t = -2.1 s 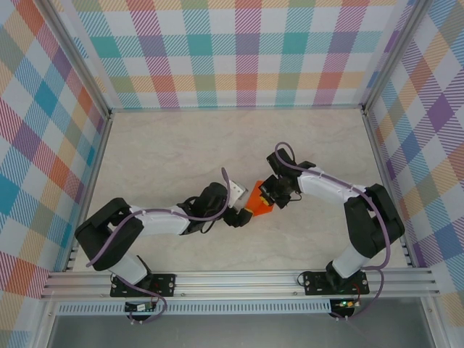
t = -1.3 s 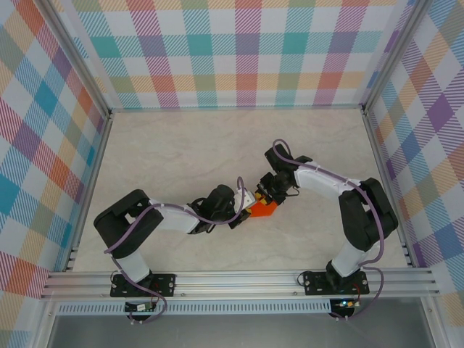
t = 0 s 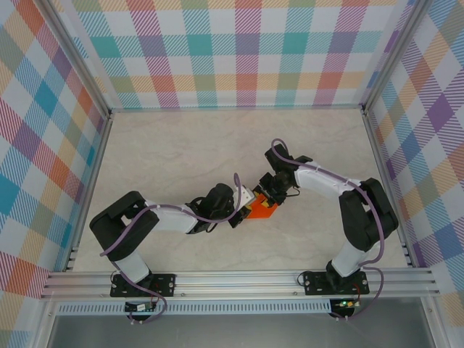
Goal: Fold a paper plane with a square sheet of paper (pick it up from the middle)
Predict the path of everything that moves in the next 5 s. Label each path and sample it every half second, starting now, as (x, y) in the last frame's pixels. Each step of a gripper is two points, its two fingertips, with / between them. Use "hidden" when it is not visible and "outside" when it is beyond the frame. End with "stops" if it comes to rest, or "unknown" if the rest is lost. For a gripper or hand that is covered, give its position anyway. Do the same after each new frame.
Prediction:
robot's right gripper: (256, 196)/(262, 202) (262, 190)/(273, 202) (262, 198)/(272, 207) (261, 204)/(269, 211) stops

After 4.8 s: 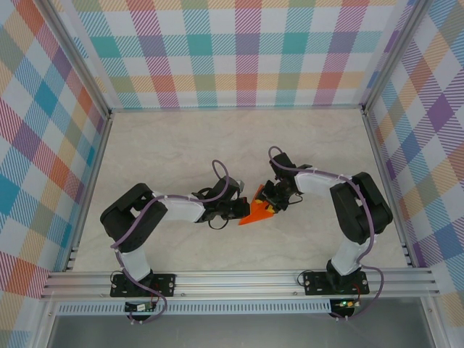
robot's right gripper: (258, 203)/(266, 209) (258, 203)/(266, 209) (260, 205)/(266, 209) (260, 205)/(266, 209) (261, 205)/(266, 209) (262, 206)/(266, 209) (262, 206)/(266, 209) (262, 206)/(266, 209) (260, 196)/(263, 197) (257, 201)/(257, 201) (261, 202)/(261, 202)

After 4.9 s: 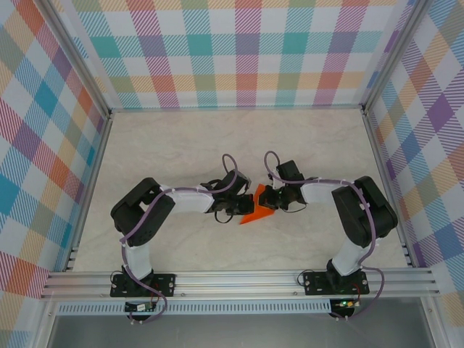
robot's left gripper: (251, 210)/(251, 210) (252, 210)/(252, 210) (252, 209)/(252, 209) (252, 209)/(252, 209) (252, 208)/(252, 208) (249, 216)/(249, 216) (247, 218)/(248, 218) (247, 218)/(247, 218) (244, 221)/(244, 221) (242, 222)/(242, 222) (232, 229)/(232, 229)
robot's right gripper: (260, 203)/(260, 203) (274, 193)/(274, 193) (287, 182)/(288, 182) (261, 200)/(261, 200) (259, 203)/(259, 203) stops

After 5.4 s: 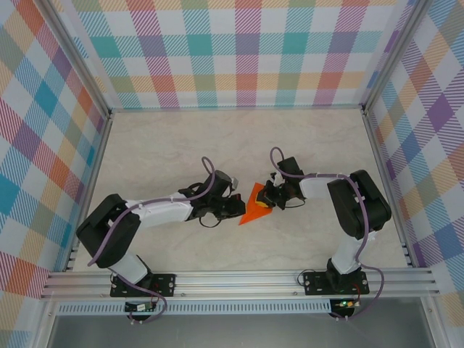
robot's left gripper: (244, 211)/(244, 211) (245, 215)/(245, 215) (244, 217)/(244, 217) (244, 217)/(244, 217) (243, 218)/(243, 218) (243, 218)/(243, 218) (247, 203)/(258, 202) (221, 185)/(244, 180) (211, 190)/(233, 181) (220, 189)/(234, 183) (234, 198)/(241, 195)
robot's right gripper: (257, 202)/(257, 202) (257, 202)/(257, 202) (256, 201)/(256, 201) (247, 211)/(247, 211) (254, 204)/(254, 204) (274, 185)/(274, 185) (278, 174)/(285, 181) (258, 198)/(267, 206) (256, 199)/(263, 204) (254, 196)/(260, 200) (252, 192)/(255, 195)

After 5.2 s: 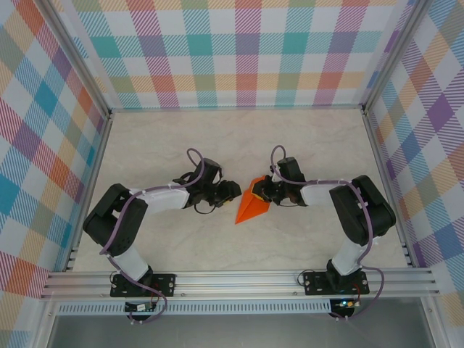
orange folded paper: (255, 199) (248, 175) (242, 170) (234, 170) (217, 174) (212, 185) (221, 190) (224, 193) (229, 197) (234, 202) (235, 202)
robot's left gripper: (232, 198)/(240, 193) (219, 189)/(234, 176) (232, 180)/(238, 169) (234, 176)/(235, 175) (212, 170)/(214, 170) (210, 188)/(222, 191) (202, 175)/(223, 168) (171, 189)/(191, 175) (174, 190)/(193, 176) (183, 196)/(201, 182) (194, 204)/(211, 190)
robot's right gripper: (251, 192)/(252, 193) (247, 169)/(247, 169) (241, 162)/(241, 163) (241, 165)/(244, 171) (268, 167)/(283, 177) (281, 187)/(298, 197) (259, 196)/(274, 202) (211, 196)/(223, 198) (221, 206)/(232, 204) (230, 203)/(241, 201) (233, 204)/(243, 204)

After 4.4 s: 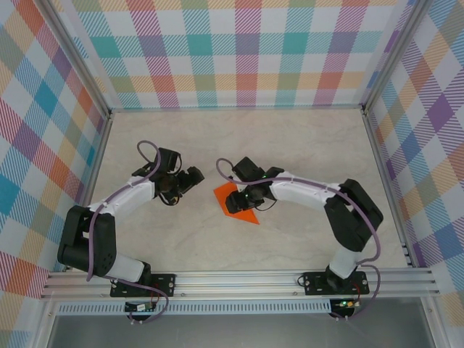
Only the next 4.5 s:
robot's left gripper: (182, 194)/(200, 180) (191, 203)/(208, 189) (210, 205)/(222, 195) (219, 211)/(228, 202) (227, 210)/(231, 206) (233, 204)/(235, 202) (235, 204)/(235, 204) stops
robot's right gripper: (231, 208)/(242, 205) (233, 205)/(242, 205) (236, 206)/(245, 207) (239, 202)/(246, 206) (240, 201)/(247, 205) (240, 201)/(247, 205) (242, 194)/(255, 194) (241, 216)/(251, 206) (239, 209)/(246, 201) (240, 205)/(242, 202)

